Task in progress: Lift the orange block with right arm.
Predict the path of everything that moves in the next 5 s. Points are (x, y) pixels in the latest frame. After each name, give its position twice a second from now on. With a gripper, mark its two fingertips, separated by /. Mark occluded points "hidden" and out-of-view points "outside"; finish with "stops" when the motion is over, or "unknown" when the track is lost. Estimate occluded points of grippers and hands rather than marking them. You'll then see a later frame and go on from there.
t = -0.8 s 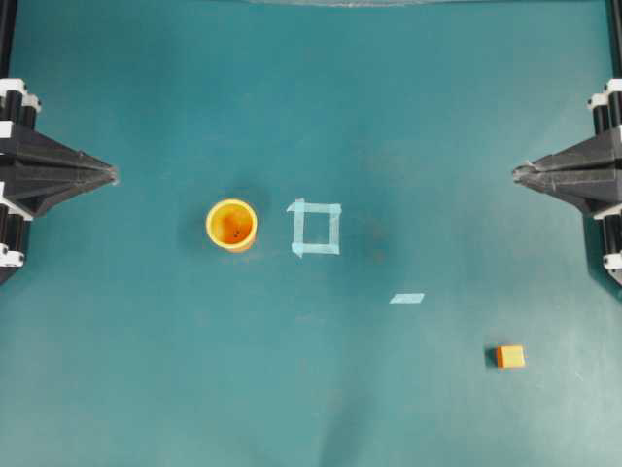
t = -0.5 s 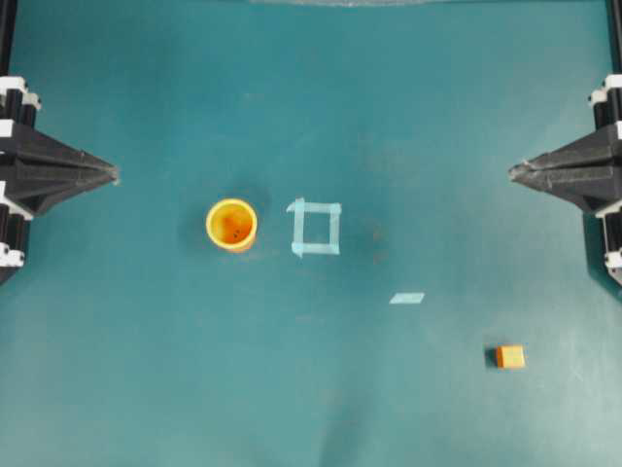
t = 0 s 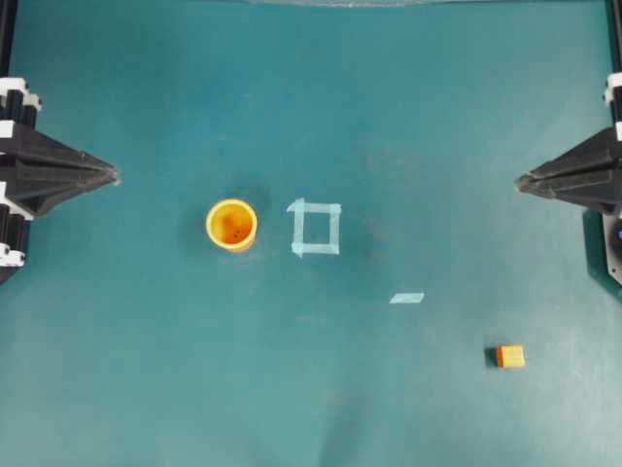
orange block: (510, 356) (510, 356) (510, 356) (510, 356) (510, 356) (513, 357) (521, 358) (529, 360) (536, 360) (542, 357) (548, 355)
right gripper: (515, 181)/(516, 186) (502, 229)/(510, 259) (493, 280)/(506, 329) (499, 329)/(512, 376) (503, 342)/(513, 381) (509, 344)/(515, 370) (517, 345)/(523, 372) (525, 347)/(531, 374) (532, 346)/(538, 374) (539, 344)/(544, 371) (545, 341)/(551, 369)

